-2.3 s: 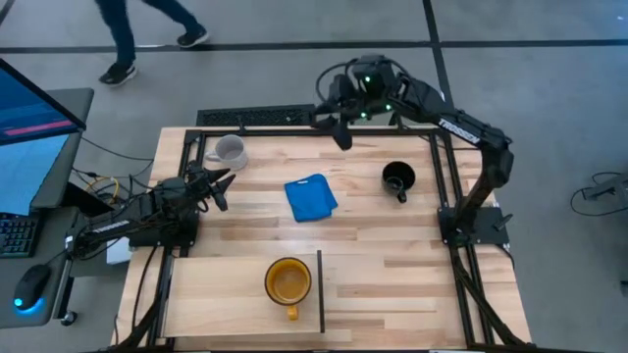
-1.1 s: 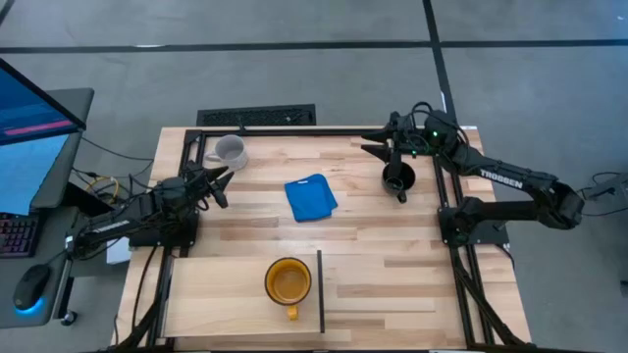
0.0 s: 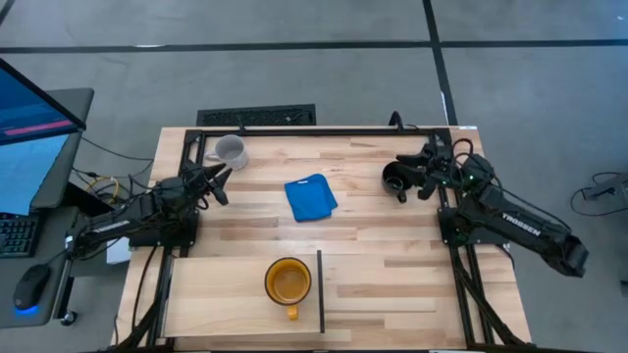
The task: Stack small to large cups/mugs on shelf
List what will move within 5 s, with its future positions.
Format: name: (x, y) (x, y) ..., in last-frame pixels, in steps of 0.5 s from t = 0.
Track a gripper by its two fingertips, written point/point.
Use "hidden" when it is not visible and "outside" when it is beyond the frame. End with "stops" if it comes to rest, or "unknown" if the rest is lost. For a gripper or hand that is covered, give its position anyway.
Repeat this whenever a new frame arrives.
robot's left gripper: (226, 164)/(231, 168) (225, 163)/(231, 167) (223, 158)/(228, 163) (209, 152)/(215, 156) (205, 142)/(213, 148) (187, 152)/(194, 159) (198, 156)/(202, 160) (197, 151)/(198, 153) (189, 154)/(189, 154) (188, 153)/(189, 155) (180, 148)/(185, 155)
robot's right gripper: (396, 164)/(397, 156) (403, 167)/(403, 158) (403, 163)/(404, 155) (404, 159)/(406, 152) (406, 155)/(408, 149) stops

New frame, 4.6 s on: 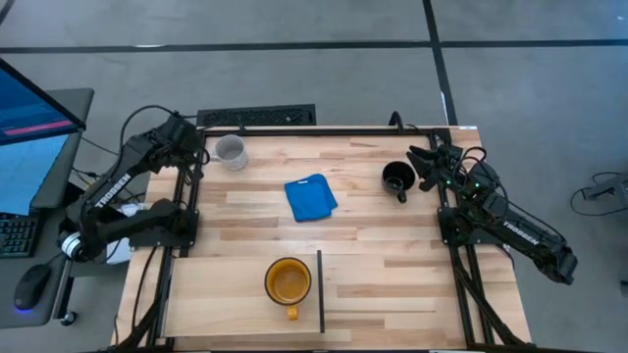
robot's left gripper: (187, 152)/(190, 156) (180, 147)/(185, 154) (187, 158)/(191, 165) (200, 158)/(204, 164) (205, 157)/(209, 162) (209, 169)/(212, 174) (207, 167)/(211, 173) (209, 169)/(213, 174) (214, 169)/(217, 175) (211, 160)/(216, 165) (217, 157)/(221, 162)

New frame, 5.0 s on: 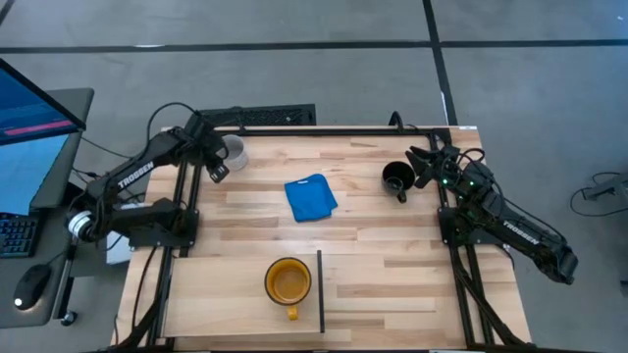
white mug: (230, 153) (230, 154) (230, 155) (232, 158) (241, 161) stops
robot's left gripper: (217, 157)/(221, 162) (229, 158)/(231, 165) (230, 158)/(233, 164) (241, 162)/(242, 163) (245, 159)/(246, 159) (247, 163)/(247, 163) (250, 168)/(251, 169) (250, 168)/(251, 169) (250, 167)/(253, 171) (242, 161)/(246, 166) (217, 167)/(222, 173)

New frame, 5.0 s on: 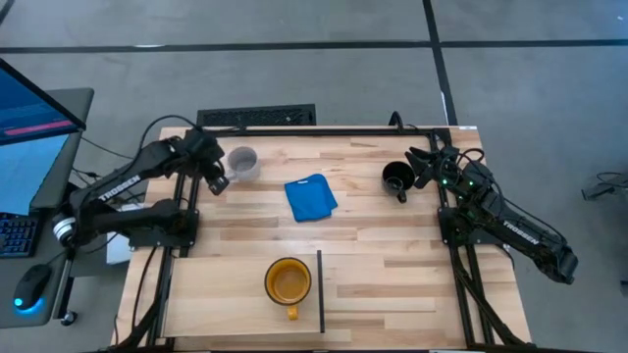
robot's left gripper: (217, 167)/(222, 173) (218, 173)/(223, 178) (219, 178)/(224, 183) (231, 167)/(235, 172) stops

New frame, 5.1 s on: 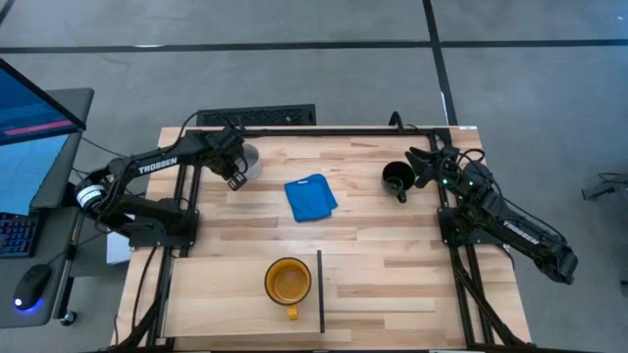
white mug: (245, 163) (244, 161) (240, 156) (245, 164) (250, 173) (240, 185) (244, 214) (228, 253) (234, 269) (235, 271) (236, 275)
robot's left gripper: (232, 168)/(234, 170) (232, 167)/(233, 169) (227, 163)/(228, 165) (229, 171)/(232, 172) (235, 189)/(238, 190) (223, 199)/(226, 201) (229, 227)/(232, 228) (213, 267)/(217, 268) (220, 286)/(223, 287) (220, 289)/(224, 290) (221, 296)/(226, 297)

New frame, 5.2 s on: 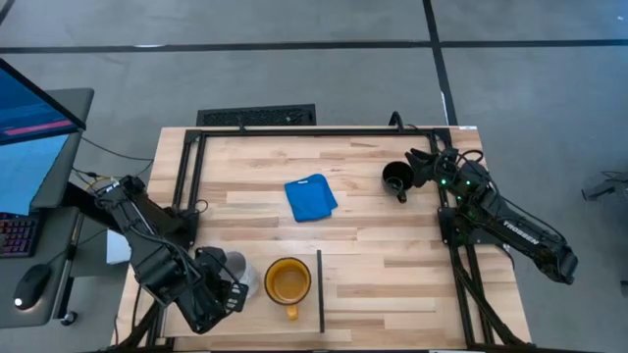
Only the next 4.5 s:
robot's left gripper: (221, 296)/(225, 297) (221, 296)/(226, 298) (224, 300)/(230, 302) (229, 298)/(235, 299) (235, 288)/(241, 290) (228, 279)/(234, 280) (222, 288)/(228, 289) (231, 296)/(237, 296) (236, 299)/(242, 300) (238, 297)/(244, 298)

